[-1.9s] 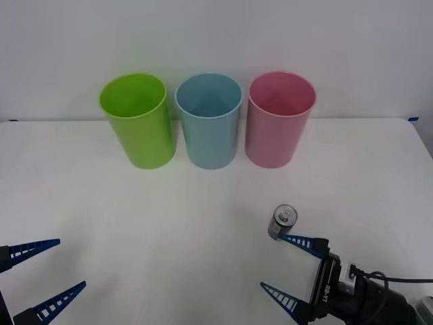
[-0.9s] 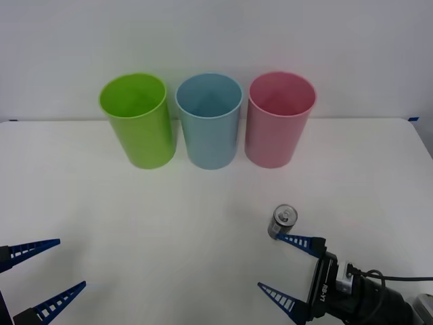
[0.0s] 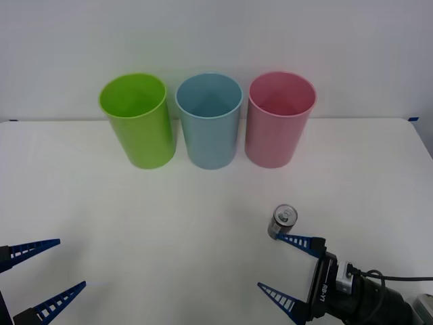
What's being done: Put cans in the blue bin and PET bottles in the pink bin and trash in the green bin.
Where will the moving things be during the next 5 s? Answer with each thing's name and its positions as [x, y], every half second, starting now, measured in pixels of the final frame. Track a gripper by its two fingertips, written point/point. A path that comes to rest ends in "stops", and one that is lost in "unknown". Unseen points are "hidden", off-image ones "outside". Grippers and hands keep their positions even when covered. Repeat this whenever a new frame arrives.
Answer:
robot's right gripper: [261, 283]/[277, 238] [261, 283]/[277, 238] [261, 283]/[277, 238] [266, 282]/[282, 238] [278, 282]/[295, 239] [288, 282]/[305, 240] [297, 279]/[315, 239] [300, 270]/[320, 234] [298, 262]/[320, 229] [291, 256]/[314, 225] [285, 254]/[309, 224]

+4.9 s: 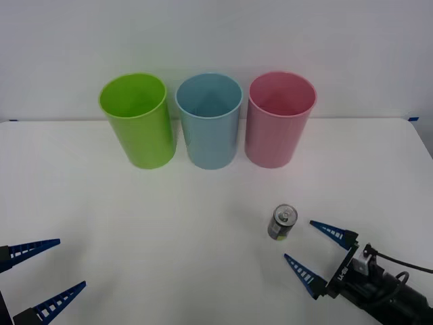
robot's right gripper: [287, 255]/[311, 224] [279, 250]/[304, 221] [271, 244]/[296, 216] [263, 237]/[289, 210] [260, 232]/[286, 206] [261, 230]/[287, 204] [262, 229]/[289, 204] [263, 229]/[290, 204] [271, 221]/[281, 211] [275, 217]/[276, 215] [274, 217]/[276, 215]

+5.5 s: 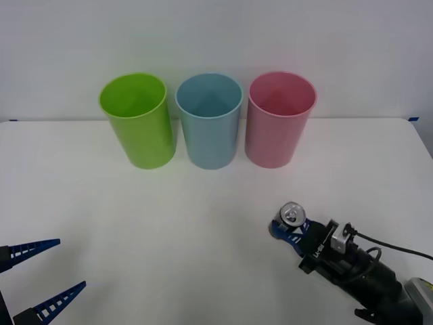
black and silver drink can: [287, 221] [292, 212] [278, 183] [257, 140] [232, 95] [213, 68] [206, 61] [204, 66] [206, 74] [207, 75] hidden
robot's right gripper: [276, 215]/[277, 213] [279, 206]/[281, 204] [263, 180]/[264, 177] [243, 134]/[244, 132] [217, 88]/[219, 86] [199, 58]/[201, 57] [193, 54]/[195, 52] [192, 63]/[194, 61] [197, 72]/[199, 70] [198, 72]/[200, 71] [190, 74]/[208, 63]

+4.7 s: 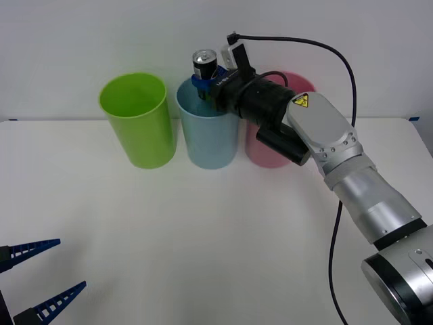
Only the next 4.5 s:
robot's right gripper: [197, 72]/[200, 70] [185, 78]/[214, 59] [183, 78]/[215, 58] [179, 55]/[214, 34] [212, 66]/[243, 40] [266, 124]/[286, 87] [297, 188]/[313, 146] [318, 242]/[330, 196] [334, 267]/[342, 218] [339, 273]/[345, 224]

